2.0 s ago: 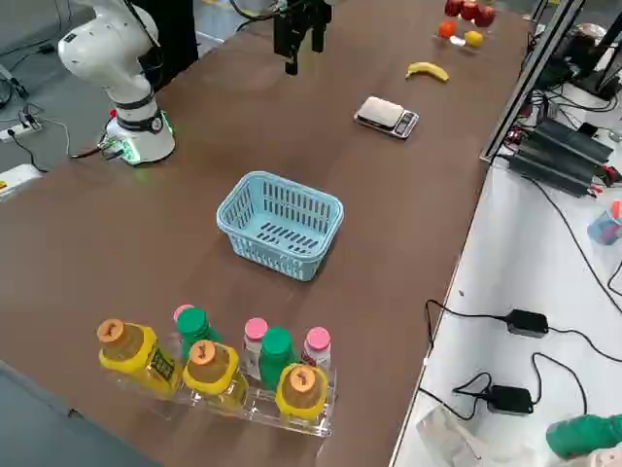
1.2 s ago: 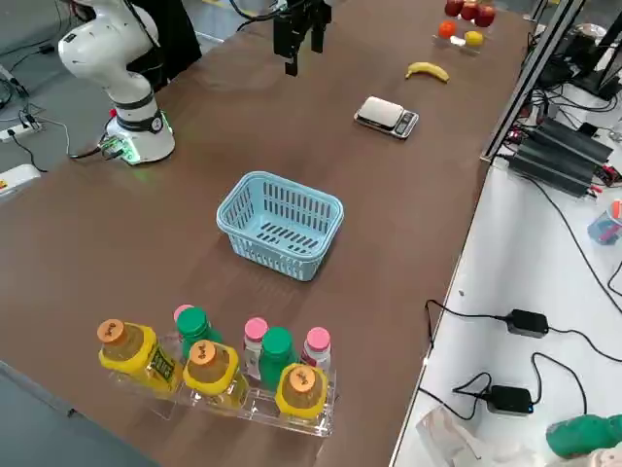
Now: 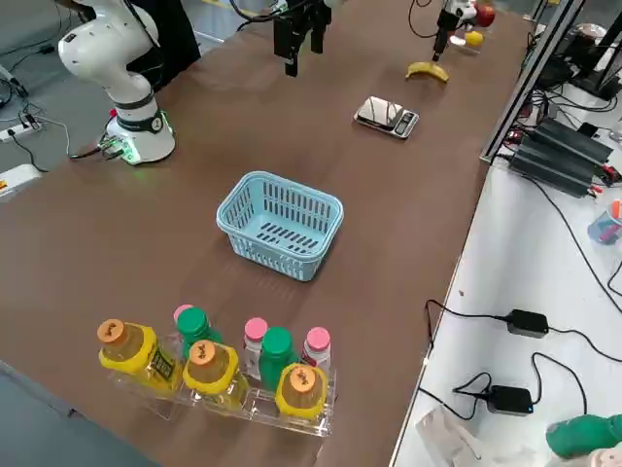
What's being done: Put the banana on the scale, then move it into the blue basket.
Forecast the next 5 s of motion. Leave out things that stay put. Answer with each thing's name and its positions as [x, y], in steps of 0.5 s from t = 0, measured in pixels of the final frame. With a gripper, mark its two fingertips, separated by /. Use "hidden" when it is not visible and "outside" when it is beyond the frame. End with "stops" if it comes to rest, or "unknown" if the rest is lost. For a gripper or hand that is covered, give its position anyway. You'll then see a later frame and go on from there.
yellow banana: [428, 70] [428, 70] [429, 67] [435, 54] [427, 53] [403, 69] [394, 82] [386, 95] [379, 105] stops
left gripper: [292, 76]/[317, 53] [292, 76]/[317, 53] [293, 76]/[318, 53] [293, 76]/[318, 53] [293, 76]/[318, 53] [293, 77]/[318, 55] [293, 78]/[318, 56] [293, 79]/[318, 57] [298, 81]/[322, 59] [324, 88]/[341, 65] [353, 91]/[364, 70]
right gripper: [434, 61]/[438, 54] [432, 67]/[435, 60] [430, 70]/[433, 63] [434, 57]/[437, 50] [425, 56]/[428, 49] [401, 71]/[404, 65] [394, 83]/[397, 77] [387, 95]/[390, 89] [382, 105]/[385, 98] outside outside

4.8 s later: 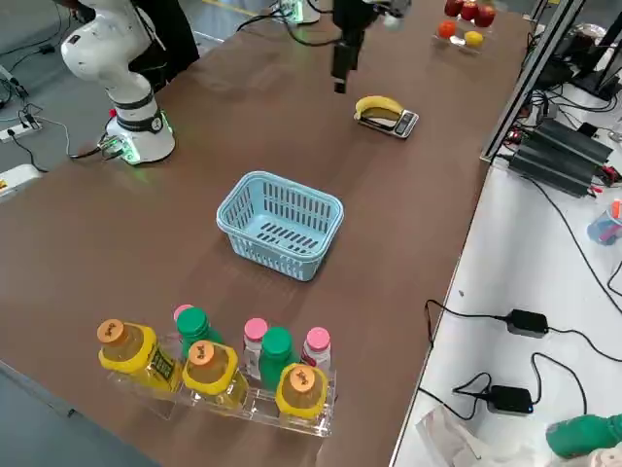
yellow banana: [379, 105] [379, 105] [379, 105] [379, 105] [379, 105] [380, 104] [384, 101] [369, 115] [325, 156] [298, 181] [284, 196]
left gripper: [340, 92]/[353, 69] [371, 89]/[380, 72] [402, 86]/[408, 75] [401, 93]/[406, 83] [393, 102]/[397, 93] [386, 108]/[390, 100] [388, 104]/[392, 96] [373, 119]/[376, 110] [330, 161]/[333, 150] [304, 187]/[307, 175] [288, 203]/[293, 190]

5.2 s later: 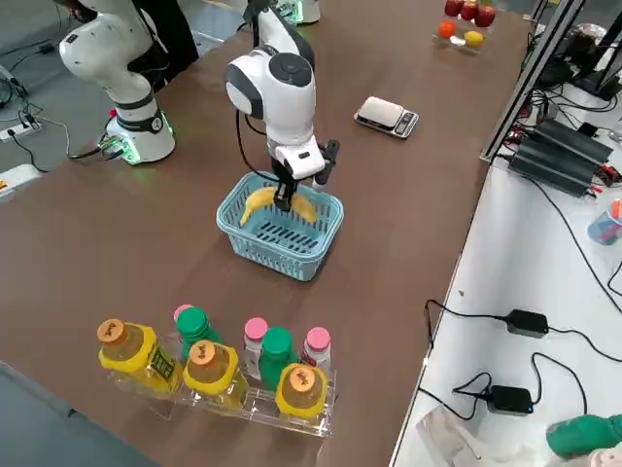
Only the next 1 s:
yellow banana: [278, 201] [274, 211] [271, 220]
left gripper: [282, 209]/[287, 197] [292, 155]/[304, 138] [301, 100]/[321, 79]

